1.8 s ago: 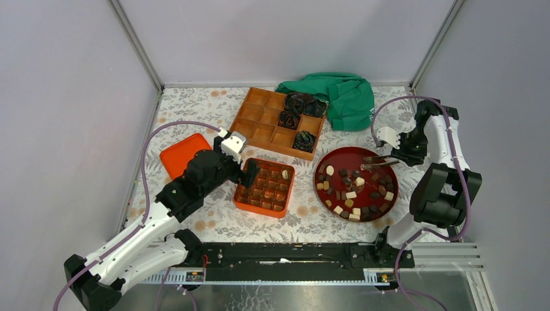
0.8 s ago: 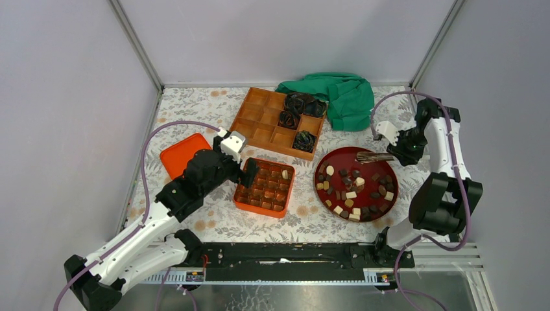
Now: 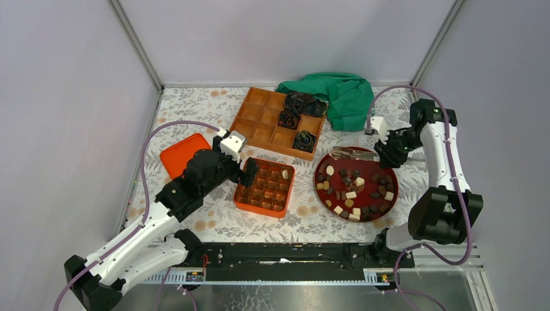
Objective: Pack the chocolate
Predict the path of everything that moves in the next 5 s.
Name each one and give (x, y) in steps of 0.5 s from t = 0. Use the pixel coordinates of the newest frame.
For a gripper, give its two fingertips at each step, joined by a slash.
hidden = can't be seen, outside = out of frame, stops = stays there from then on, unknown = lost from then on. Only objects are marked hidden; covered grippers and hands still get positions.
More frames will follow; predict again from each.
metal tongs: (366, 155) (342, 162) (313, 164) (310, 163) (311, 163) (347, 161) (364, 167) (373, 174) (381, 180) stops
square white chocolate: (334, 153) (301, 162) (275, 169) stops
robot's right gripper: (380, 167)/(382, 161) (348, 171)/(349, 165) (316, 173)/(316, 168) (315, 171)/(316, 166) (315, 172)/(316, 166) (353, 165)/(357, 160) (369, 180)/(374, 175) (381, 191)/(386, 186) stops

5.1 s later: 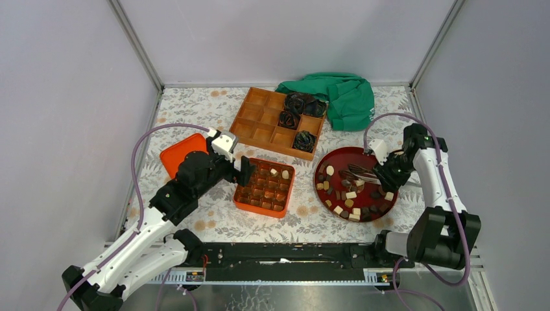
metal tongs: (379, 177) (378, 177) (376, 176) (375, 176) (375, 176) (374, 175) (372, 173) (371, 173) (369, 172) (367, 170) (356, 168)
dark chocolate piece: (343, 173) (343, 172) (343, 170) (344, 169) (344, 169) (342, 166) (339, 164) (337, 162) (335, 160) (331, 157) (318, 155)
robot's right gripper: (384, 190)/(390, 183) (383, 188)/(388, 181) (380, 187)/(385, 180) (378, 187)/(383, 180) (378, 187)/(382, 181) (376, 187)/(380, 181) (375, 185)/(379, 180) (373, 185)/(377, 180) (371, 184)/(375, 179) (369, 181)/(373, 176) (358, 178)/(362, 173)

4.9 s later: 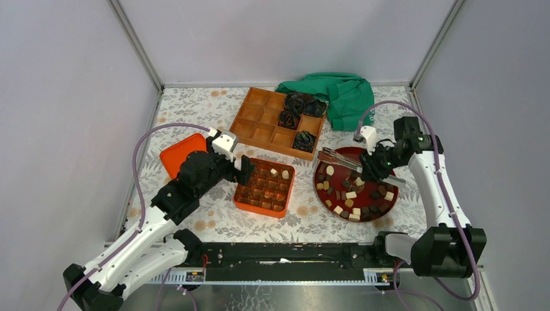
metal tongs: (361, 168) (326, 166) (301, 162) (298, 162) (299, 162) (330, 160) (349, 163) stops
dark chocolate piece: (323, 155) (288, 160) (263, 161) (262, 164) (263, 169) stops
robot's left gripper: (233, 151)/(255, 163) (225, 150)/(249, 159) (218, 148)/(243, 155) (218, 148)/(243, 155) (219, 148)/(243, 155) (220, 148)/(244, 156) (222, 149)/(246, 157) (230, 155)/(253, 161) (227, 154)/(250, 161) (222, 154)/(241, 159) (237, 169)/(246, 172)
robot's right gripper: (362, 178)/(366, 173) (329, 177)/(331, 171) (306, 171)/(307, 165) (303, 171)/(304, 165) (303, 172)/(305, 164) (338, 161)/(342, 154) (349, 175)/(354, 169) stops

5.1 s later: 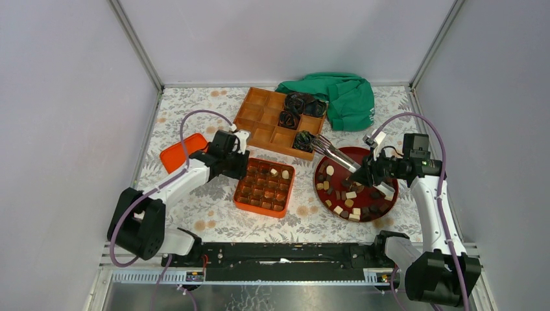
metal tongs: (352, 165) (352, 165) (352, 166) (352, 166) (355, 168) (356, 169) (369, 177) (375, 183) (375, 182) (370, 180) (365, 180)
orange chocolate box with compartments: (264, 187) (263, 194) (262, 185) (260, 179) (263, 183) (271, 197) stops
square white chocolate: (274, 173) (277, 182) (275, 171) (273, 164) (275, 167) (281, 181) stops
dark chocolate piece: (263, 170) (267, 178) (264, 166) (261, 159) (262, 164) (268, 180) stops
robot's left gripper: (238, 171)/(246, 173) (245, 173)/(245, 173) (246, 166)/(246, 166) (236, 164)/(236, 164) (238, 172)/(238, 172) (247, 189)/(247, 189) (239, 183)/(257, 182) (234, 157)/(256, 167) stops
robot's right gripper: (350, 177)/(354, 171) (350, 177)/(354, 171) (350, 177)/(354, 171) (351, 178)/(355, 173) (353, 178)/(358, 172) (354, 178)/(359, 173) (372, 187)/(377, 180) (380, 193)/(386, 185) (377, 194)/(383, 187) (373, 191)/(379, 184) (367, 191)/(373, 183)

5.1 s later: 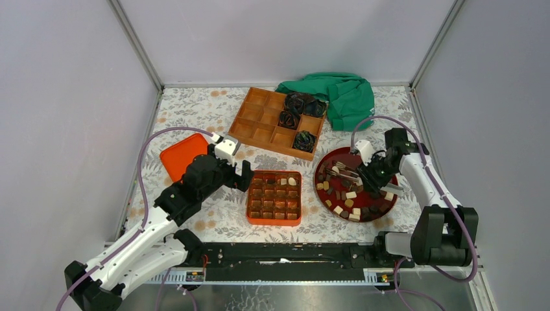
metal tongs: (363, 180) (365, 180) (367, 178) (361, 174) (332, 170) (299, 174) (294, 173) (297, 172) (313, 172) (342, 171) (364, 170)
rounded white chocolate: (334, 169) (336, 168) (337, 167) (327, 161) (292, 164) (259, 178) stops
robot's left gripper: (232, 160)/(254, 171) (232, 160)/(254, 171) (232, 160)/(254, 171) (232, 160)/(253, 171) (215, 155)/(239, 162) (202, 152)/(228, 156) (201, 151)/(227, 155) (201, 150)/(227, 154) (204, 150)/(229, 155) (215, 152)/(239, 158) (228, 155)/(249, 163)
robot's right gripper: (365, 190)/(371, 183) (370, 189)/(375, 183) (370, 189)/(374, 184) (368, 183)/(373, 177) (334, 177)/(335, 169) (303, 183)/(302, 176) (301, 179)/(301, 172) (300, 179)/(300, 170) (325, 175)/(327, 167) (354, 184)/(359, 178) (362, 182)/(368, 176)

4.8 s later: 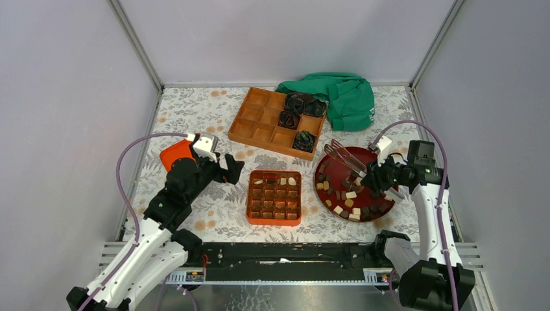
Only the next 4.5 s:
metal tongs: (362, 170) (369, 171) (376, 174) (381, 177) (385, 180) (386, 186) (386, 187) (387, 186) (386, 184) (384, 182)
robot's left gripper: (222, 154)/(244, 161) (248, 163)/(264, 168) (261, 173)/(276, 183) (249, 171)/(268, 183) (242, 167)/(261, 179) (241, 166)/(261, 179) (241, 166)/(261, 179) (240, 165)/(260, 178) (240, 166)/(260, 177) (240, 182)/(248, 183)
robot's right gripper: (361, 182)/(367, 176) (366, 183)/(372, 177) (379, 189)/(386, 182) (388, 189)/(395, 181) (393, 192)/(399, 184) (395, 198)/(401, 191) (396, 199)/(402, 192) (395, 200)/(401, 194) (395, 197)/(400, 191) (388, 194)/(393, 188)

